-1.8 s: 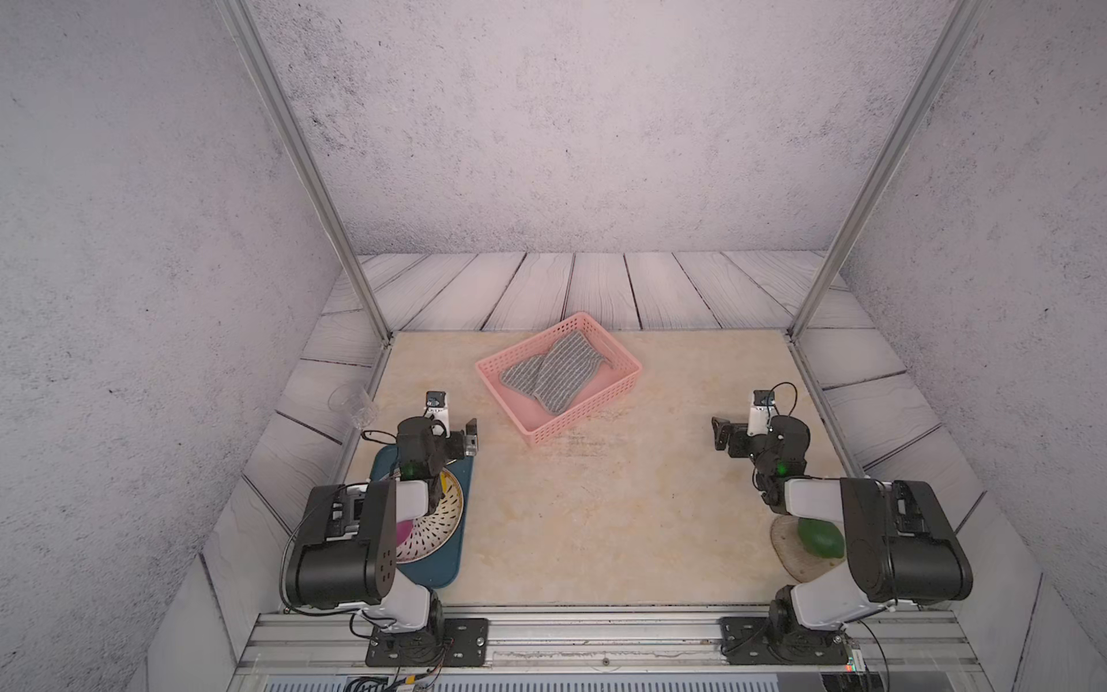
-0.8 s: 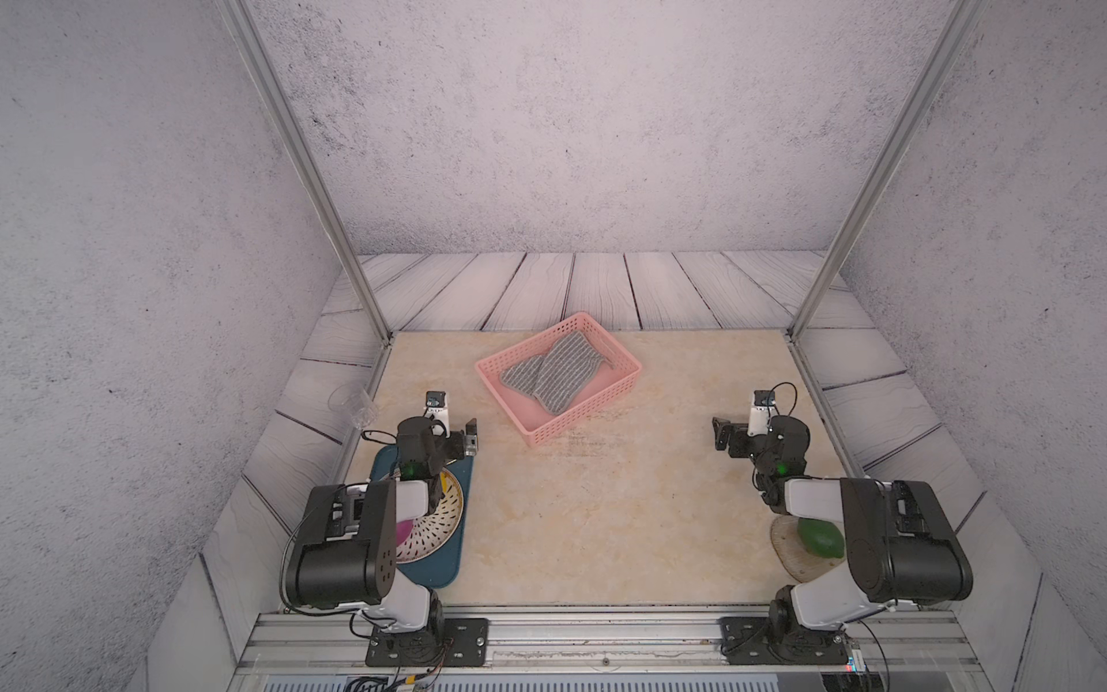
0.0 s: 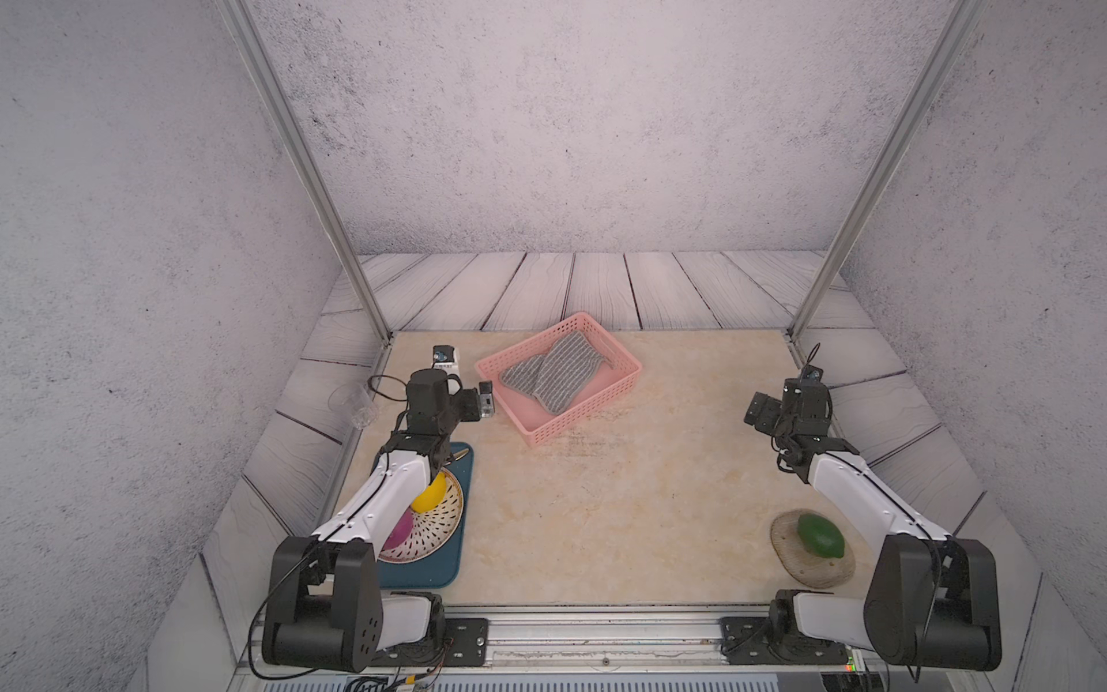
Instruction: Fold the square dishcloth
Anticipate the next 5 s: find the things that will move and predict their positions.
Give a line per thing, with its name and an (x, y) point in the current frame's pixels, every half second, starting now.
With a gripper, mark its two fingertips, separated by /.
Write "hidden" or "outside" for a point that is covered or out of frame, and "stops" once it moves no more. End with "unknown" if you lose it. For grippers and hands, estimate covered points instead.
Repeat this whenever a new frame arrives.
grey striped dishcloth: (557, 372) (557, 372) (557, 372) (557, 372) (558, 370) (550, 366) (550, 350) (600, 340) (632, 387) (657, 448) (657, 448)
robot's left gripper: (447, 386)/(490, 384) (522, 366)/(562, 371) (555, 365)/(592, 372) (543, 376)/(579, 383) (532, 391)/(559, 397) (516, 381)/(518, 381) (529, 344)/(531, 344) (584, 314)/(586, 315) (644, 373)/(645, 374) (612, 460)/(630, 467) (577, 462)/(617, 473)
robot's right gripper: (759, 403)/(803, 420) (764, 409)/(809, 429) (762, 410)/(807, 431) (760, 411)/(804, 432) (757, 412)/(799, 432) (753, 407)/(794, 426) (749, 393)/(787, 410) (758, 385)/(797, 403) (770, 401)/(812, 420) (745, 471)/(777, 487) (726, 474)/(751, 487)

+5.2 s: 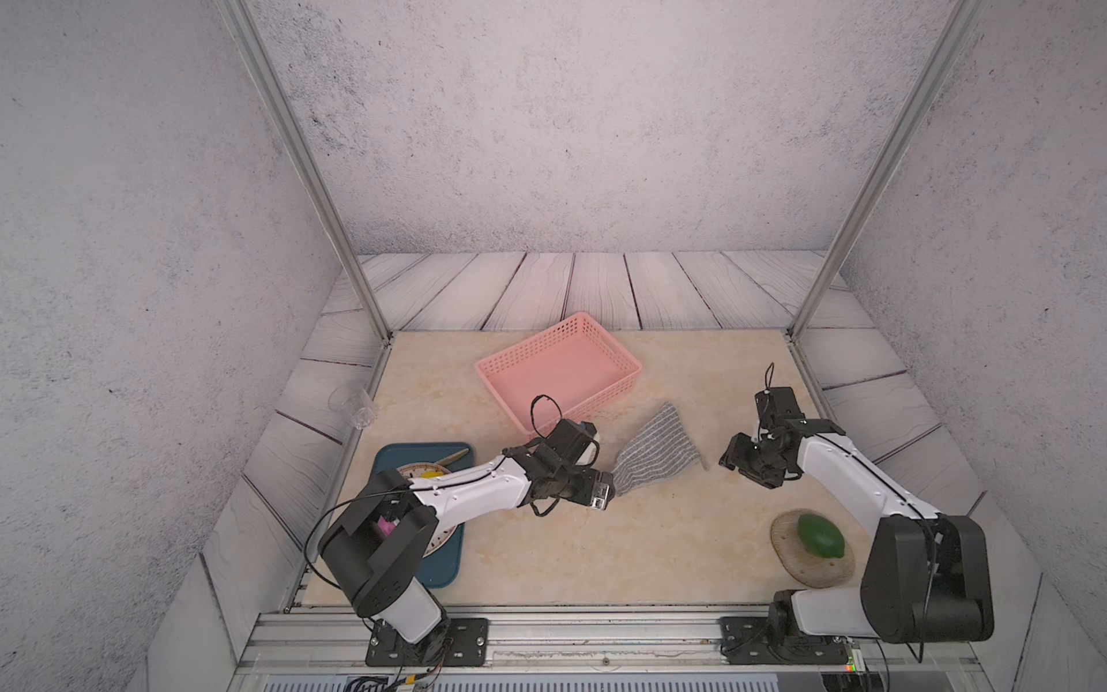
grey striped dishcloth: (657, 448) (657, 448) (657, 448) (654, 447) (655, 442) (657, 428) (659, 405) (655, 479) (660, 491) (656, 487) (653, 483)
robot's left gripper: (578, 484)/(614, 494) (605, 498)/(626, 506) (618, 496)/(623, 498) (613, 495)/(614, 495) (620, 482)/(621, 483) (623, 436)/(625, 436) (619, 424)/(620, 424) (614, 541)/(629, 542) (575, 510)/(613, 521) (569, 475)/(596, 482) (577, 458)/(590, 460)
robot's right gripper: (724, 463)/(747, 475) (713, 460)/(731, 471) (700, 459)/(721, 471) (701, 457)/(708, 462) (716, 438)/(717, 438) (738, 398)/(739, 398) (734, 405)/(734, 405) (738, 483)/(743, 487) (736, 475)/(752, 484) (679, 434)/(689, 436) (658, 429)/(662, 430)

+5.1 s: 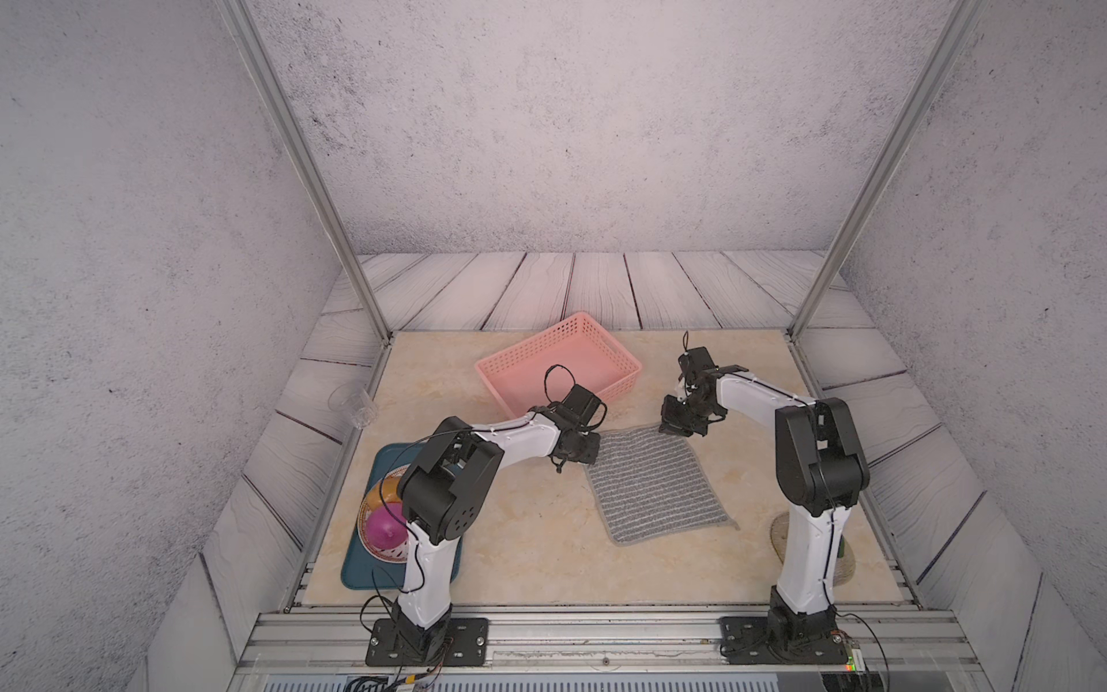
grey striped dishcloth: (652, 483) (655, 479) (656, 479) (656, 479) (654, 478) (652, 469) (647, 457) (645, 454) (644, 437) (646, 441) (648, 449)
robot's left gripper: (579, 452)/(591, 454) (579, 441)/(599, 447) (579, 429)/(597, 437) (584, 437)/(597, 444) (592, 437)/(592, 438) (589, 434)/(591, 434) (588, 415)/(590, 415) (588, 418)/(589, 419) (591, 395)/(592, 395) (589, 414)/(590, 414) (592, 431)/(593, 432)
robot's right gripper: (662, 430)/(666, 432) (682, 436)/(687, 438) (691, 411)/(701, 412) (684, 421)/(694, 421) (679, 425)/(688, 426) (684, 420)/(684, 420) (683, 399)/(683, 399) (685, 407)/(685, 407) (687, 378)/(687, 378) (685, 401)/(685, 401) (689, 411)/(689, 411)

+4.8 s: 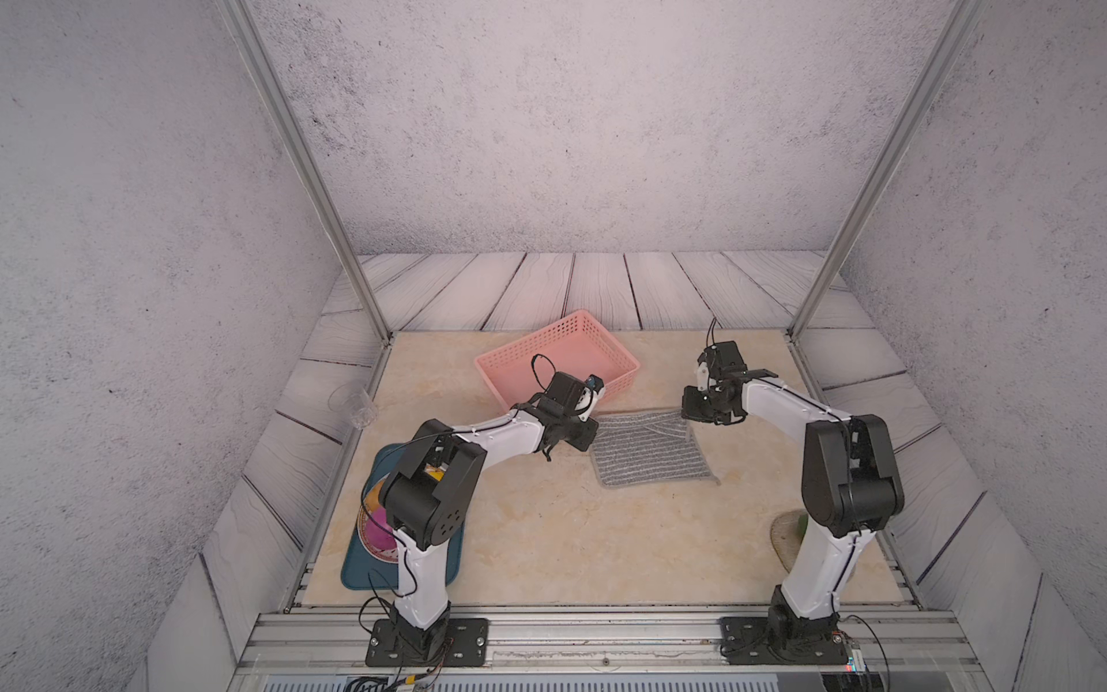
robot's left gripper: (590, 428)/(591, 429) (597, 442)/(598, 443) (595, 462)/(600, 465) (581, 464)/(609, 474) (550, 462)/(585, 458) (572, 479)/(601, 471) (584, 481)/(605, 475) (589, 483)/(603, 479) (592, 484)/(606, 480) (596, 486)/(599, 485) (595, 480)/(597, 480)
robot's right gripper: (686, 412)/(687, 412) (692, 414)/(692, 414) (695, 440)/(698, 441) (698, 456)/(709, 461) (714, 466)/(727, 472) (712, 459)/(729, 469) (707, 454)/(723, 465) (699, 455)/(714, 465) (696, 455)/(710, 464) (691, 460)/(702, 468) (695, 463)/(695, 463)

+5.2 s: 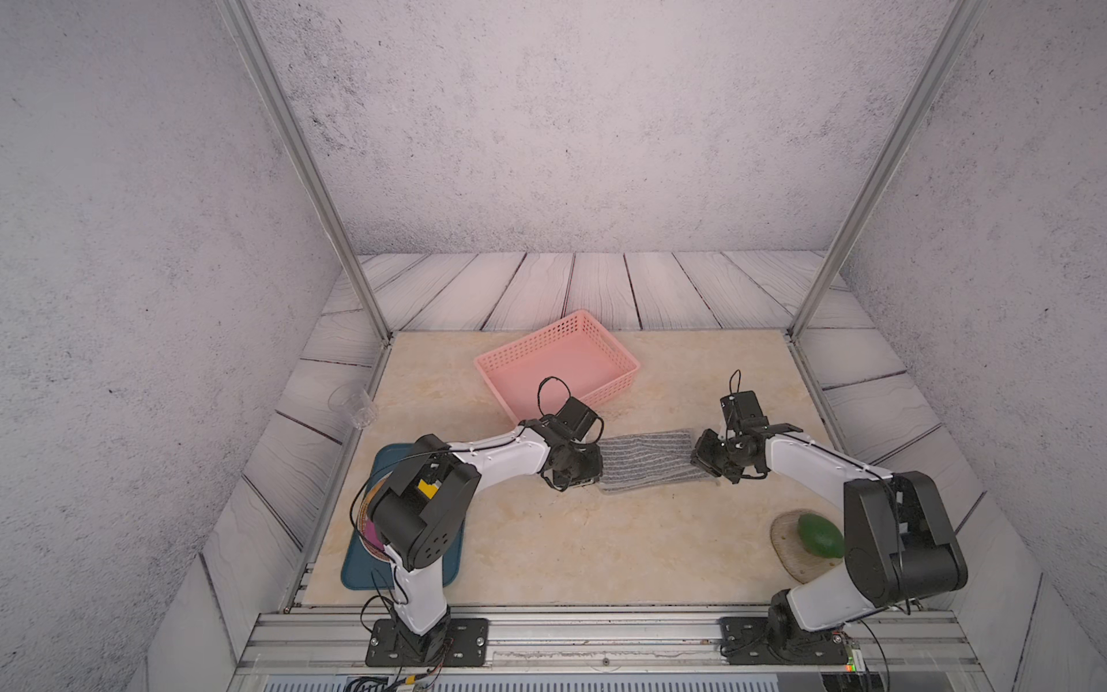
robot's left gripper: (595, 479)/(598, 479) (605, 447)/(607, 447) (602, 467)/(604, 466) (599, 478)/(601, 477) (599, 478)/(601, 477) (603, 473)/(606, 473) (605, 478)/(608, 477) (600, 484)/(603, 484) (590, 484)/(613, 481) (584, 464)/(609, 461) (608, 450)/(621, 450)
robot's right gripper: (695, 463)/(695, 463) (699, 416)/(700, 416) (698, 455)/(701, 456) (692, 461)/(700, 466) (700, 463)/(702, 464) (708, 460)/(708, 460) (711, 475)/(711, 475) (709, 484)/(709, 484) (707, 481)/(714, 485) (716, 450)/(727, 455) (692, 435)/(698, 438)

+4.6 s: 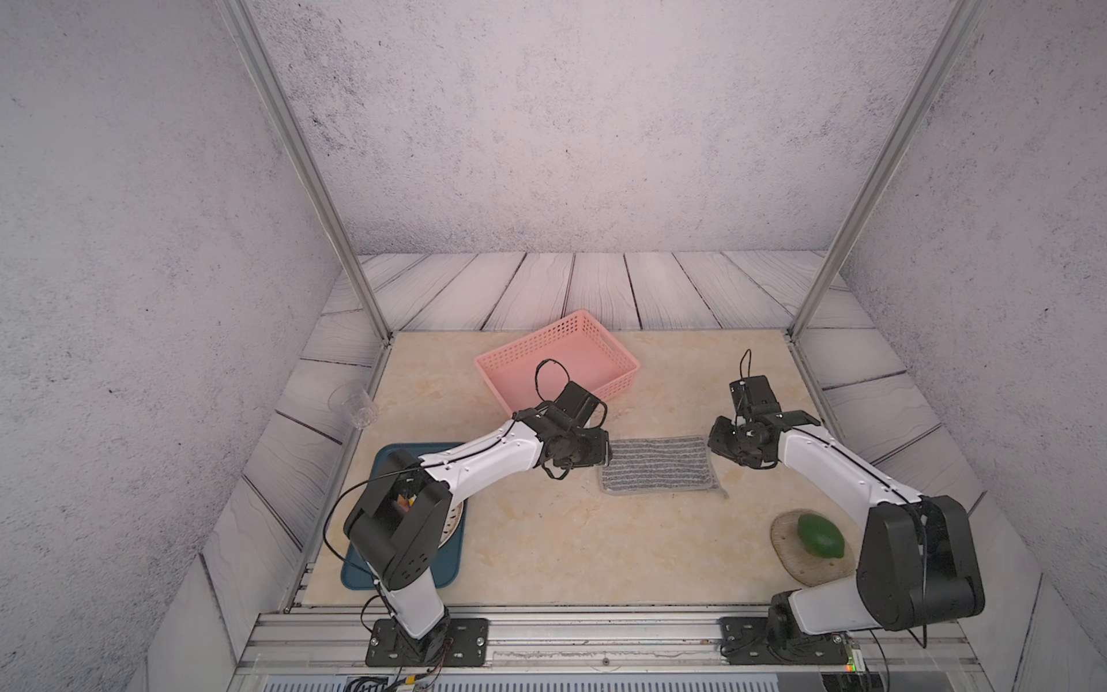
robot's left gripper: (588, 457)/(611, 455) (609, 454)/(620, 454) (601, 454)/(610, 454) (591, 456)/(613, 456) (586, 454)/(607, 454) (572, 470)/(591, 471) (576, 469)/(593, 470) (578, 470)/(594, 471) (590, 476)/(605, 476) (599, 478)/(612, 477) (607, 479)/(617, 478)
robot's right gripper: (714, 444)/(724, 449) (690, 436)/(694, 439) (689, 434)/(692, 436) (694, 429)/(699, 432) (701, 447)/(713, 452) (700, 462)/(712, 468) (694, 465)/(703, 470) (697, 470)/(697, 470) (716, 471)/(716, 471) (726, 465)/(726, 465) (712, 460)/(712, 460)

